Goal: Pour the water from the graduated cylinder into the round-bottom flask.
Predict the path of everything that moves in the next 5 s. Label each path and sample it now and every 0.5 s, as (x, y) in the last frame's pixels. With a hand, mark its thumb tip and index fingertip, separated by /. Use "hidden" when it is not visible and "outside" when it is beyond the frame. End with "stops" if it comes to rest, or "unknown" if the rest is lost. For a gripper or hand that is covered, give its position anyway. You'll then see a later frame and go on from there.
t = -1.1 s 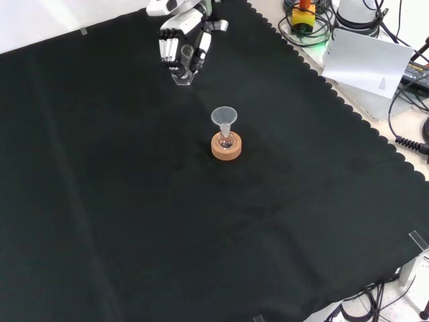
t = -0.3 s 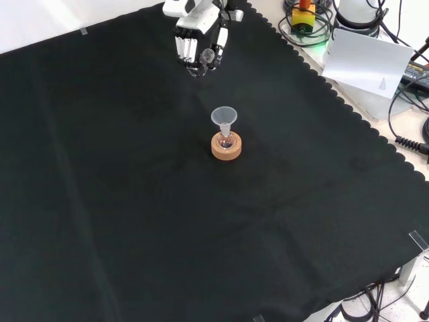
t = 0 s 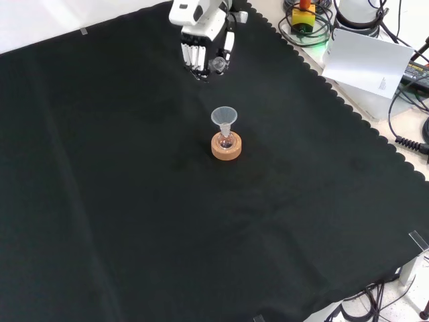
clear graduated cylinder: (210, 66) (213, 70) (214, 70) (215, 73) (215, 76) (215, 78) (215, 80) stops
five-fingered robot hand: (220, 70)/(203, 73) (224, 72)/(208, 82) (225, 72)/(209, 82) (224, 74)/(209, 86) (224, 76)/(209, 89) (224, 78)/(210, 91) stops

